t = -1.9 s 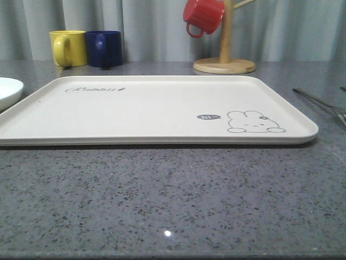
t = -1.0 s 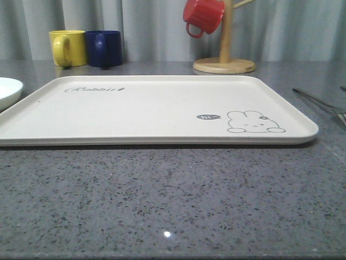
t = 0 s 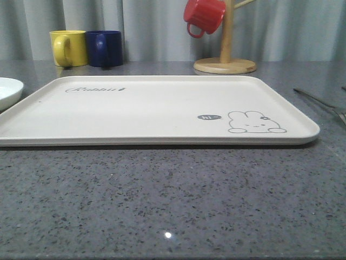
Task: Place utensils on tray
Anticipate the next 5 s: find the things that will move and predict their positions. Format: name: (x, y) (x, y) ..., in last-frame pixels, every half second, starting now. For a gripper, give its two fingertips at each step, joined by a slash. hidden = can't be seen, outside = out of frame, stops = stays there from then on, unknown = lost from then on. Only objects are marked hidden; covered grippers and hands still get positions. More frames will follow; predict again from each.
white plate: (8, 93) (8, 93) (8, 91) (10, 77) (51, 42) (82, 83) (89, 101) stops
robot's left gripper: outside outside outside outside outside (9, 41)/(10, 41) outside/(1, 36) outside outside outside outside

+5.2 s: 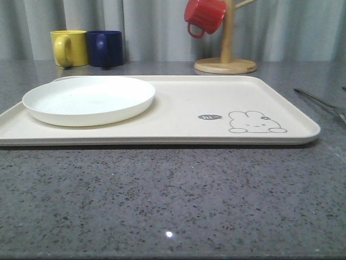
metal fork: (326, 105) (326, 105) (326, 105) (325, 105) (323, 105) (321, 105) (262, 69) (195, 93) (182, 104) stops
robot's right gripper: outside outside outside outside (303, 88)/(328, 92) (305, 97)/(308, 98) (236, 45)/(239, 45) (173, 85)/(176, 86) (161, 84)/(182, 91) (213, 32)/(238, 34) (329, 33)/outside

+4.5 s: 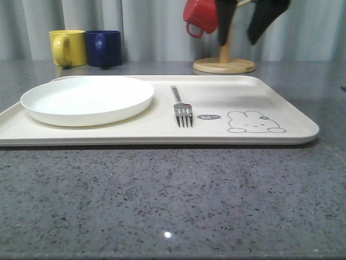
pair of metal chopsticks: (344, 89) (344, 89) (344, 89) (344, 87) (334, 80) (287, 90) (241, 101) (213, 108) stops
robot's right gripper: (213, 32)/(238, 34) (329, 33)/outside outside outside outside (237, 63)/(245, 66) (206, 95)/(214, 98) (213, 69)/(234, 76) outside outside outside

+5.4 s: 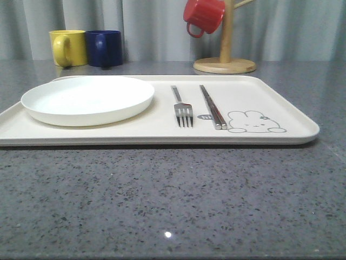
metal spoon: hidden hidden (320, 40) (260, 88) (256, 102) stops
robot's right gripper: outside outside (293, 26)/(297, 27) (236, 76)/(239, 77) (232, 80)/(242, 83) (242, 55)/(253, 57) outside outside outside outside outside

